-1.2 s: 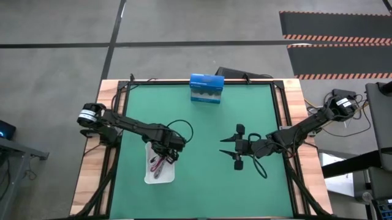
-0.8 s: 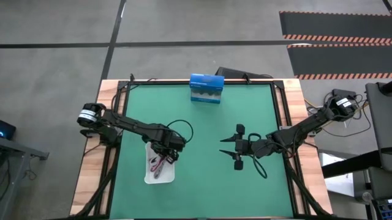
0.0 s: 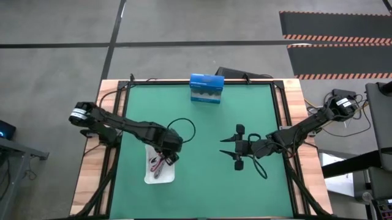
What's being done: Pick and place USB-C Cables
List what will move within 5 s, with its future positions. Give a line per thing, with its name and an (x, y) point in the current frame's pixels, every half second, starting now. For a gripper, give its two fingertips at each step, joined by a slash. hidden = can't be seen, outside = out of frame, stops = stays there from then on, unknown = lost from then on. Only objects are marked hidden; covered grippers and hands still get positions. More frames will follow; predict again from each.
robot's left gripper: (166, 150)/(169, 154) (180, 161)/(179, 165) (171, 151)/(171, 152) (163, 141)/(163, 141) (158, 137)/(158, 137) (154, 135)/(154, 135) (150, 133)/(150, 133) (152, 136)/(152, 136) (153, 136)/(153, 136) (154, 137)/(154, 137) (155, 138)/(155, 138)
robot's right gripper: (220, 150)/(220, 142) (220, 148)/(221, 142) (216, 135)/(216, 133) (216, 126)/(216, 126) (224, 121)/(224, 121) (237, 119)/(237, 119) (242, 116)/(242, 116) (246, 117)/(246, 117) (248, 118)/(248, 118) (246, 128)/(246, 128) (246, 129)/(246, 129)

